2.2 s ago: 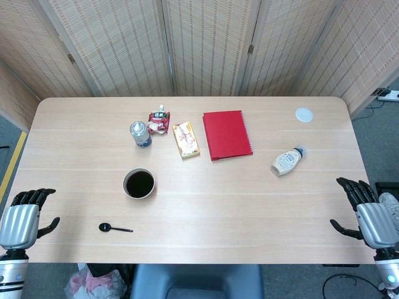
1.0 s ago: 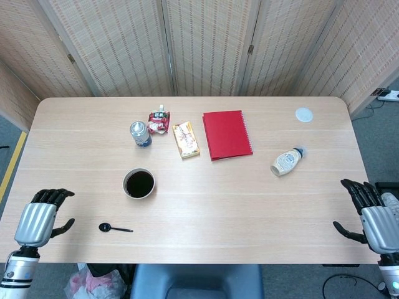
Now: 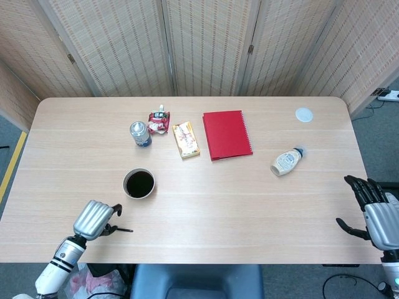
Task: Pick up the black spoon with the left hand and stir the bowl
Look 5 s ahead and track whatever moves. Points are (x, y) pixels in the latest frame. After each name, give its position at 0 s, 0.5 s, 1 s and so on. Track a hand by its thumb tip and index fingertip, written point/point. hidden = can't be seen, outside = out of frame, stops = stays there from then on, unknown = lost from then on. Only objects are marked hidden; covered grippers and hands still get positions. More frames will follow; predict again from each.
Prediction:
black spoon: (115, 229) (115, 229) (115, 229) (115, 229) (115, 229) (115, 229) (115, 227) (116, 226) (114, 223) (118, 211) (136, 195)
left hand: (117, 227)/(119, 216) (122, 231)/(125, 221) (126, 233)/(128, 226) (127, 233)/(129, 228) (129, 232)/(130, 229) (128, 232)/(130, 229) (129, 232)/(130, 229) (129, 232)/(129, 229) (127, 228)/(128, 225) (131, 214)/(131, 211) (149, 196)/(150, 192)

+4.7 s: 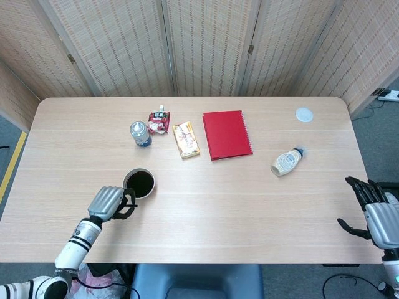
black spoon: (120, 205) (142, 190) (147, 185) (145, 182) (136, 184) (144, 185) (140, 182) (140, 186) (146, 181) (136, 181) (142, 185)
left hand: (133, 208)/(133, 204) (155, 191)/(156, 187) (158, 184)/(159, 180) (156, 179)/(157, 175) (148, 181)/(148, 178) (156, 183)/(156, 179) (152, 179)/(152, 176) (152, 185)/(152, 181) (157, 178)/(157, 175) (148, 178)/(148, 174) (154, 183)/(154, 179)
right hand: (337, 219)/(345, 178) (338, 219)/(347, 178) (341, 219)/(351, 178) (343, 220)/(353, 179) (342, 221)/(353, 179) (345, 222)/(357, 181) stops

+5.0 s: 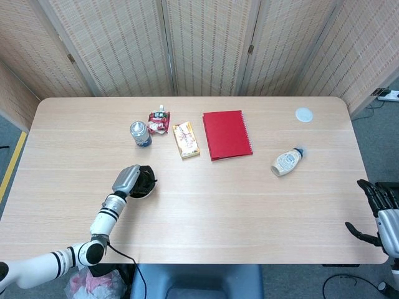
robot's left hand: (146, 183) (145, 176) (141, 182) (151, 181) (143, 178) (150, 184) (143, 176) (142, 186) (147, 177) (140, 182) (151, 182)

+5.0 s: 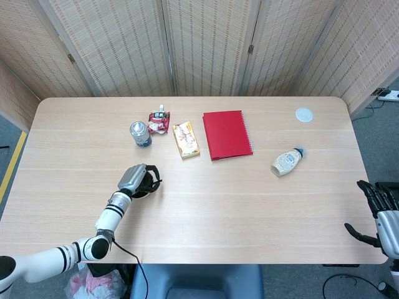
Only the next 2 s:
black spoon: (147, 185) (138, 180) (146, 186) stops
left hand: (158, 183)/(158, 179) (150, 177)/(150, 173) (144, 184)/(143, 158) (102, 181)/(100, 161) (69, 206)/(64, 177)
right hand: (345, 224)/(357, 182) (344, 223)/(356, 181) (343, 223)/(355, 181) (342, 219)/(352, 177) (330, 220)/(335, 179)

